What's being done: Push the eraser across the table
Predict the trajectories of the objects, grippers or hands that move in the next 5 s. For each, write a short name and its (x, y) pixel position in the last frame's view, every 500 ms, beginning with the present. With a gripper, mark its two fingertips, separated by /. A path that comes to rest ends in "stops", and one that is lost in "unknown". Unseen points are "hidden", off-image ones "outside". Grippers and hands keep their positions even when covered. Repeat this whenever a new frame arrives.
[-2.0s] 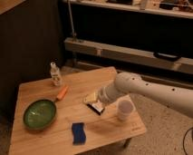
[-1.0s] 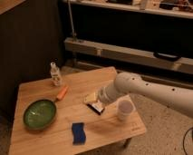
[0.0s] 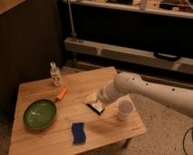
robot's right gripper: (84, 101)/(101, 103) (84, 101)/(101, 103) (84, 101)/(101, 103) (84, 101)/(101, 103) (84, 101)/(101, 103) (84, 101)/(101, 103) (88, 98)/(104, 101) (95, 92)/(108, 96) (97, 88)/(101, 89) (95, 88)/(97, 88) (95, 90)/(97, 91)

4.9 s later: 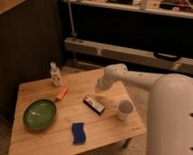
black eraser with white label: (94, 105) (94, 105) (93, 106) (91, 107) (90, 107) (86, 109) (83, 111) (80, 112) stops
robot's right gripper: (94, 90)/(97, 90) (96, 94)/(99, 94) (97, 97)/(100, 97) (96, 99)/(99, 99) (92, 101)/(95, 101) (88, 103)/(90, 103) (84, 104)/(86, 104) (80, 105)/(83, 105) (81, 105)/(84, 105) (84, 103)/(87, 102) (85, 103)/(88, 102)

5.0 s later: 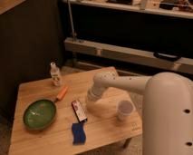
black eraser with white label: (79, 111) (76, 113) (74, 114) (73, 114) (73, 114) (73, 114) (73, 114) (73, 114) (73, 114) (72, 115) (70, 117)
blue wavy sponge: (79, 134) (78, 135) (78, 136) (78, 136) (78, 136) (78, 136) (78, 136) (78, 136) (78, 136) (77, 137) (77, 139)
robot's right gripper: (85, 103)/(88, 102) (81, 105)/(83, 105) (74, 107)/(76, 107) (66, 112)/(69, 111) (69, 109)/(71, 109) (82, 98)/(84, 98) (83, 98)/(85, 98) (78, 103)/(80, 103) (74, 106)/(76, 106) (73, 108)/(75, 107) (69, 111)/(71, 110)

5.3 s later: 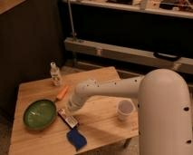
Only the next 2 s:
robot's right gripper: (65, 113)/(68, 112) (63, 115)/(66, 114) (72, 103)/(74, 102) (73, 105)/(76, 104) (70, 109)/(73, 108)

